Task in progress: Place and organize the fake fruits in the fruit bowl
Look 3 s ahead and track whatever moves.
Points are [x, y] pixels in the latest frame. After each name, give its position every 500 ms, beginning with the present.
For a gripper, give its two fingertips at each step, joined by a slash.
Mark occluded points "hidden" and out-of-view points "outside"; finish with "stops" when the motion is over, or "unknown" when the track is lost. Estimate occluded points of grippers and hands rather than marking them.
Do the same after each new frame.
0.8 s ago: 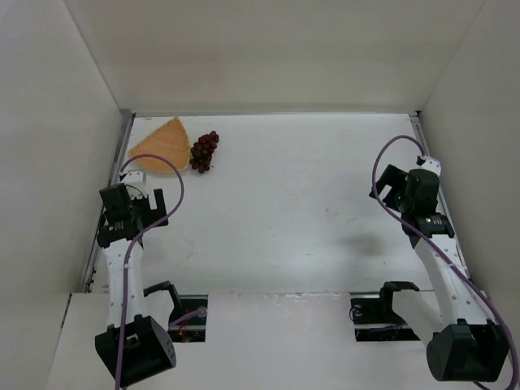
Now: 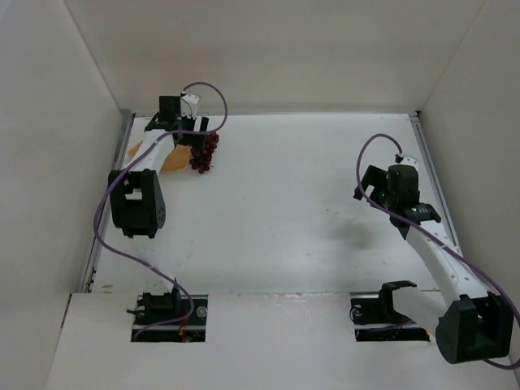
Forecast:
dark red grape bunch: [204, 151] [205, 149] [185, 135] [162, 133] [162, 147] stops
left gripper: [206, 118]/[184, 116] [222, 127]/[203, 124] [192, 109]/[177, 109] [163, 96]/[145, 97] [150, 123]/[128, 127] [128, 164]/[107, 172] [115, 179]/[96, 191]
right gripper: [356, 197]/[374, 206] [356, 196]/[374, 204] [355, 193]/[373, 203] [355, 194]/[372, 203] [362, 193]/[380, 203] [370, 192]/[388, 204] [371, 193]/[389, 206]

